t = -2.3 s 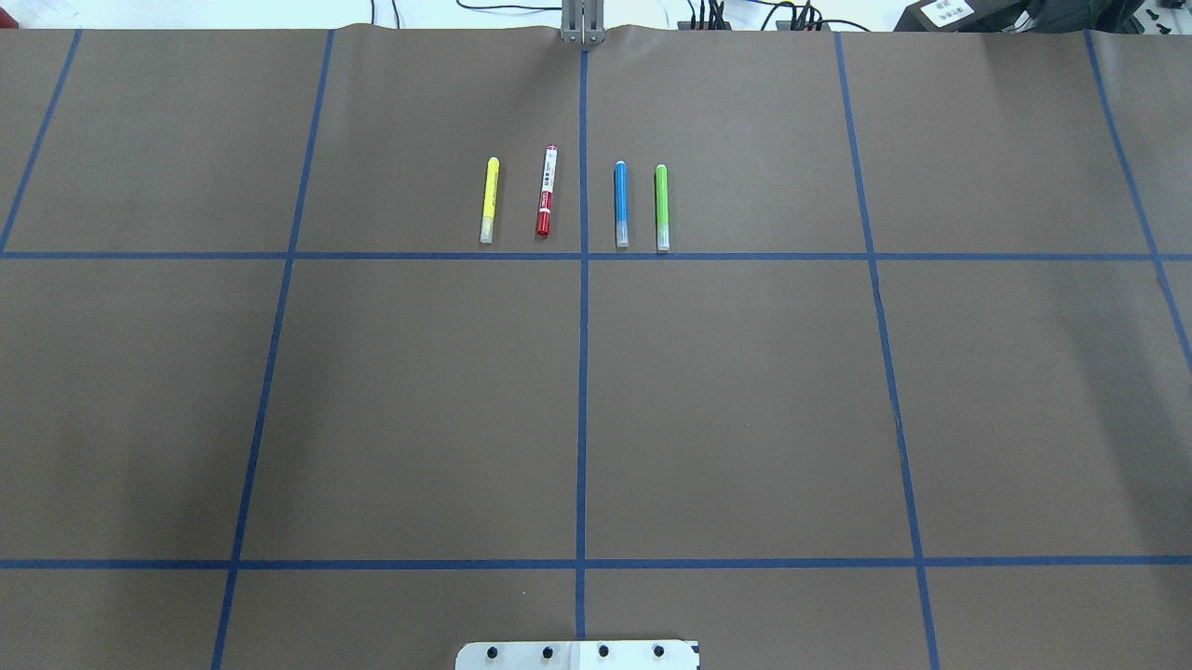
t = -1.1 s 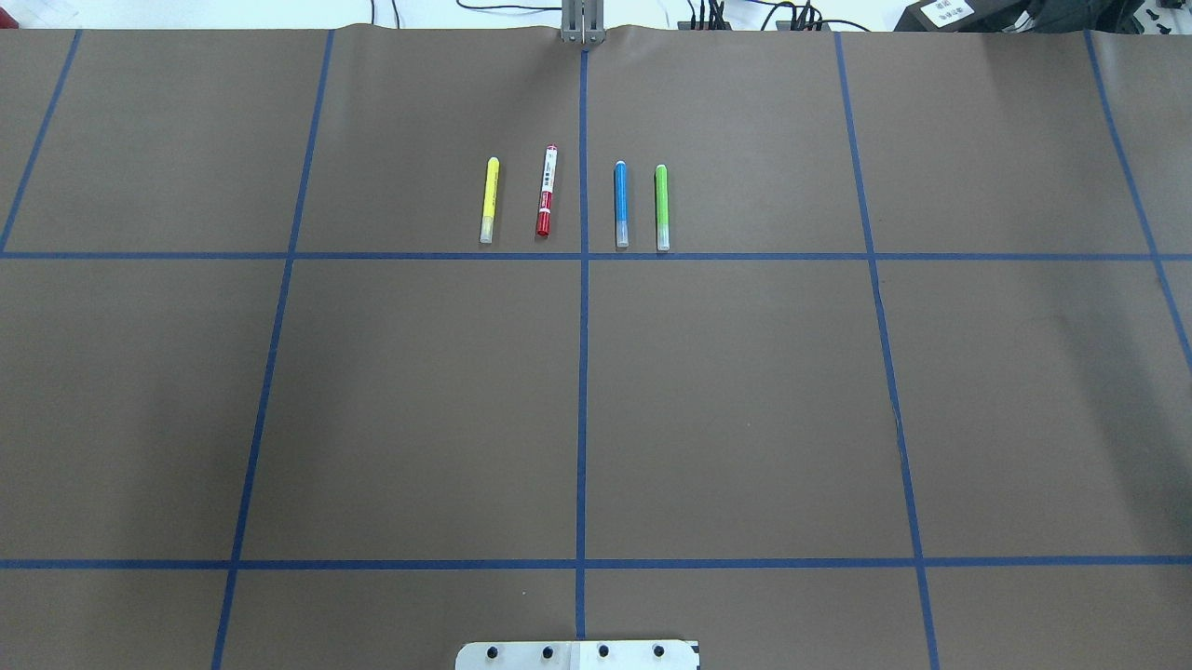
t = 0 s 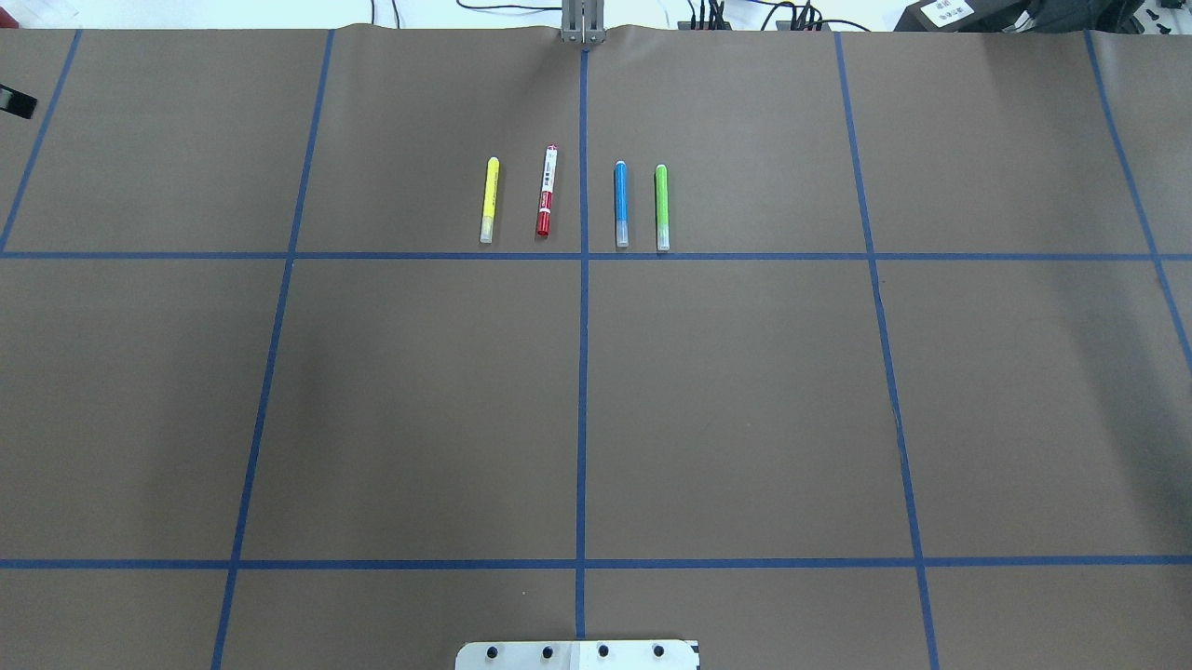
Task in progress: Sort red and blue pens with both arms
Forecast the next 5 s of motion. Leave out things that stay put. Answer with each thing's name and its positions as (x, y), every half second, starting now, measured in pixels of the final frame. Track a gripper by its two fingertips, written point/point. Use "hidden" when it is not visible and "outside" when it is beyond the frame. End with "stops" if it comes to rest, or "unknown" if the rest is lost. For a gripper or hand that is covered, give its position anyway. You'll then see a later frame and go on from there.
left gripper: (4, 104)/(33, 110) (228, 164)/(273, 173) (359, 212)/(406, 222) (440, 223)/(497, 231) (482, 219)/(541, 219) (508, 215)/(560, 214) (529, 223)/(564, 223) (531, 223)/(561, 223) stops

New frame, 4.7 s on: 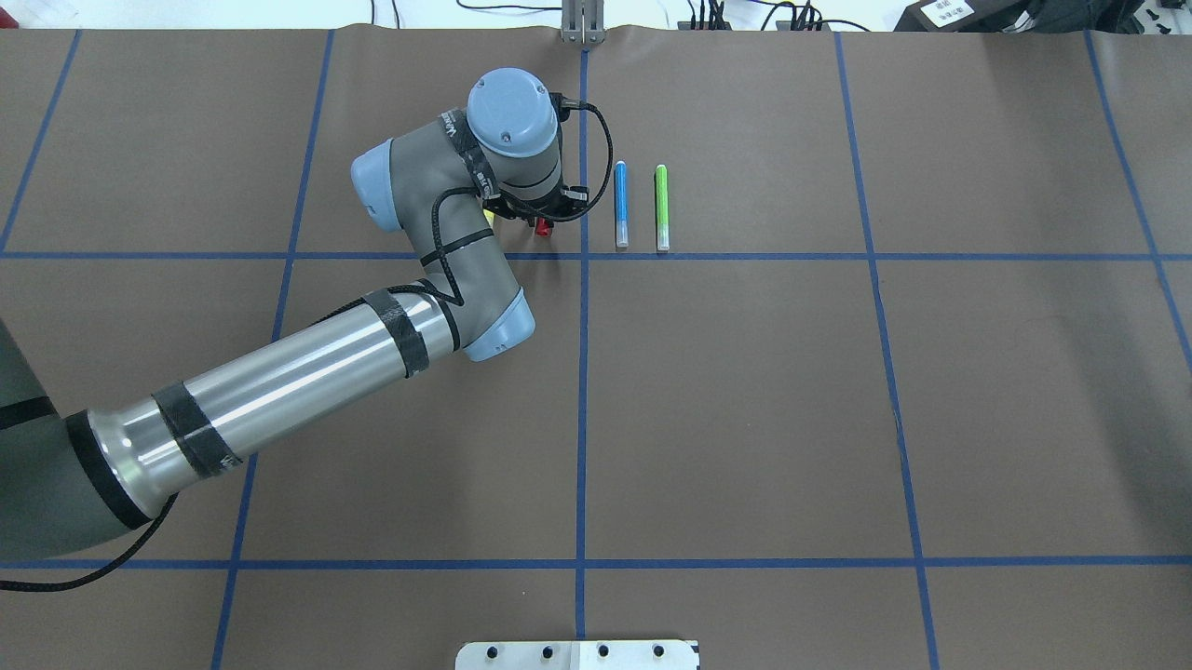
red and white marker: (548, 192) (546, 191) (548, 188) (556, 173) (462, 167) (353, 162) (165, 167) hidden hidden hidden hidden
left gripper: (533, 223)/(555, 223) (531, 223)/(552, 225) (535, 221)/(553, 223) (543, 208)/(562, 210) (446, 204)/(465, 207) (334, 202)/(354, 205) (136, 212)/(158, 215) outside outside outside outside

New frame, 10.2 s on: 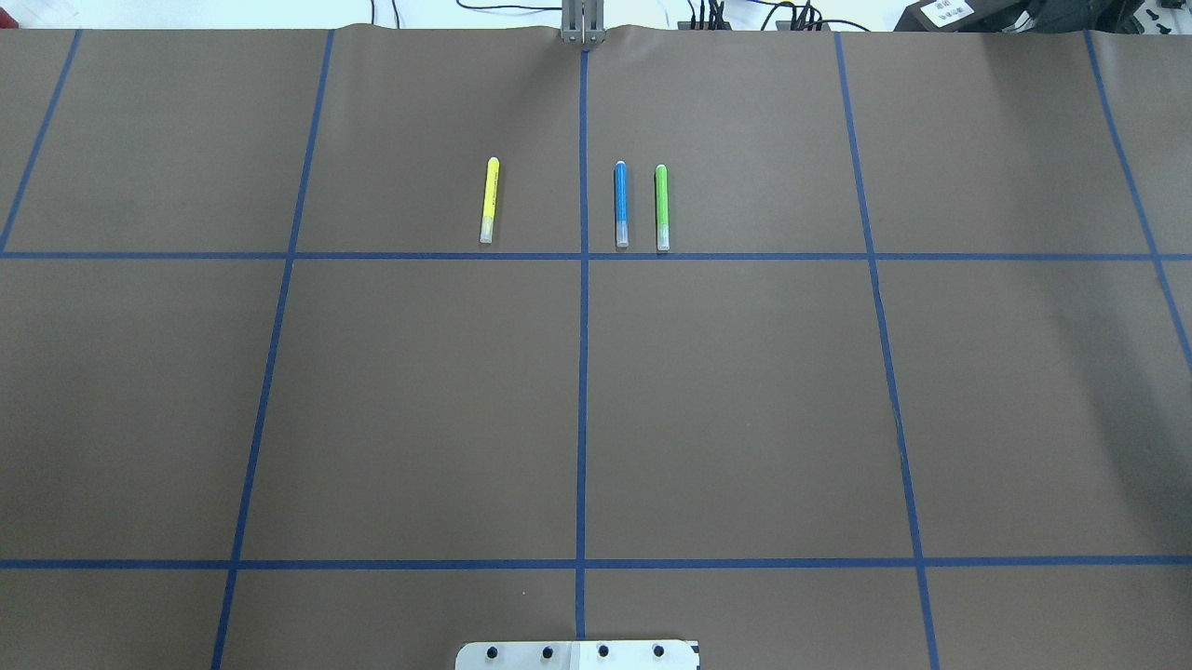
right gripper: outside outside outside outside outside outside outside (868, 197)/(944, 204) (702, 186)/(775, 198) (618, 192)/(685, 202) (590, 203)/(649, 210)

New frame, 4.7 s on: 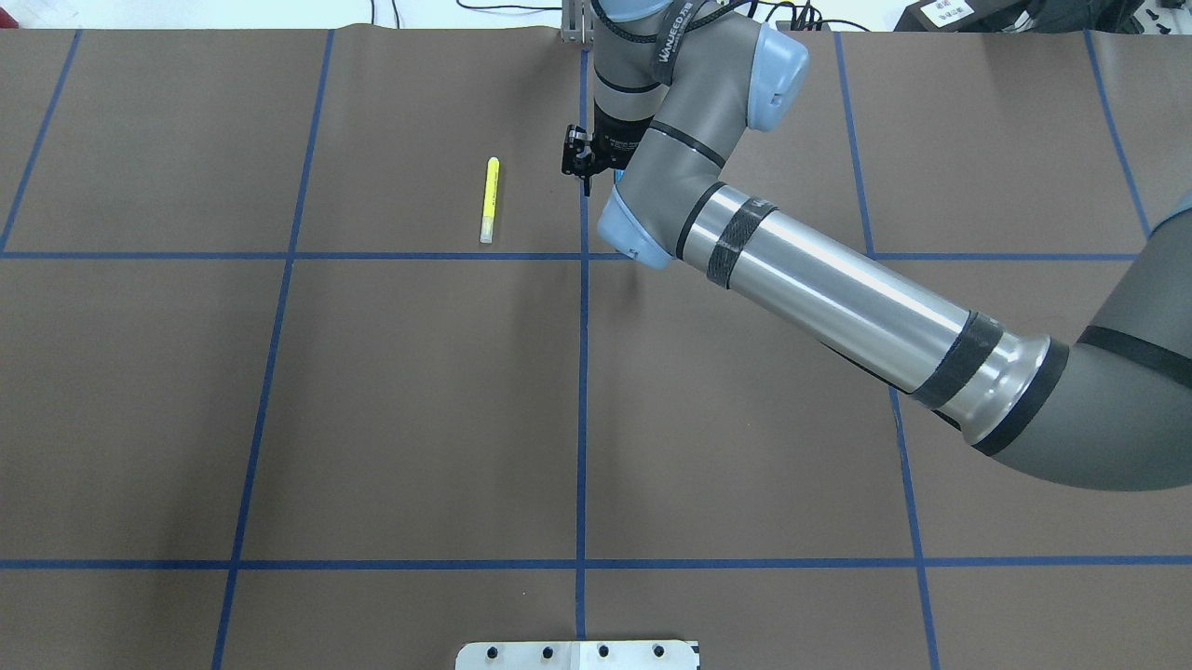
blue pen: (620, 205) (620, 205) (620, 205) (620, 205) (620, 205) (620, 205) (620, 205) (620, 205) (618, 193) (625, 161) (694, 142)
right gripper: (587, 194)/(652, 203) (593, 208)/(648, 215) (599, 222)/(644, 227) (605, 237)/(639, 239) (608, 244)/(636, 244) (609, 247)/(635, 247) (609, 249)/(634, 249) (612, 249)/(631, 249) (610, 238)/(627, 238) (616, 212)/(635, 212) (690, 199)/(710, 199)

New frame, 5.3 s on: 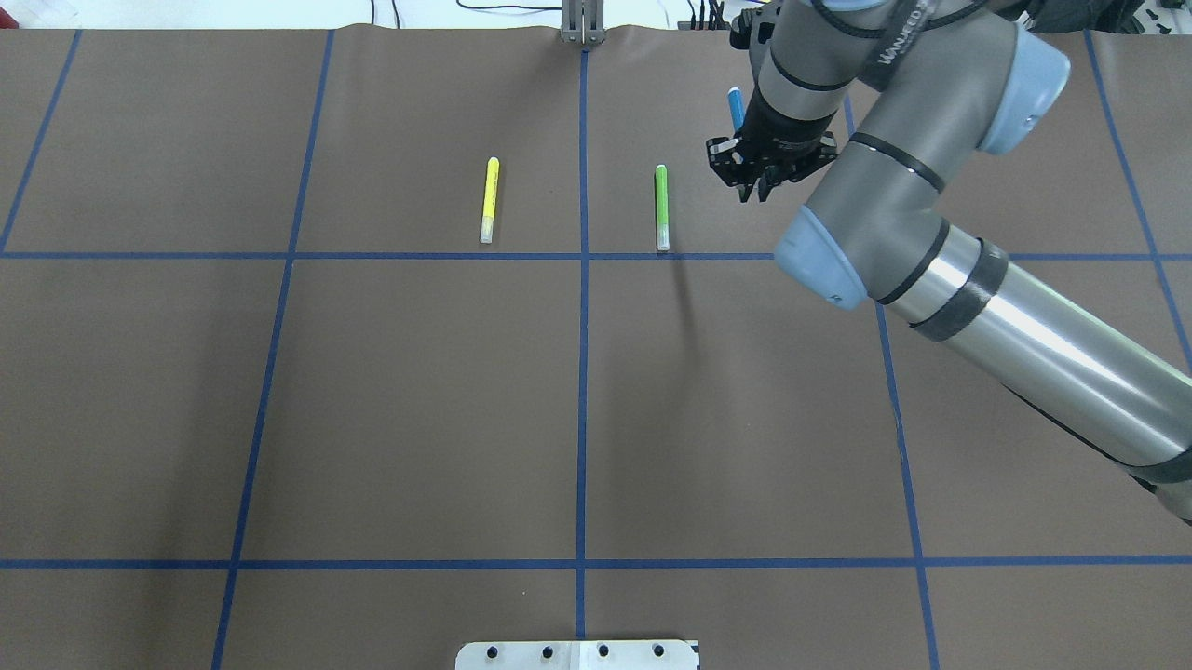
blue pen: (743, 140) (914, 147) (1088, 187) (1186, 218) hidden hidden hidden hidden hidden hidden hidden
right gripper: (743, 199)/(764, 199) (933, 206)/(952, 201) outside outside outside outside outside outside outside outside outside

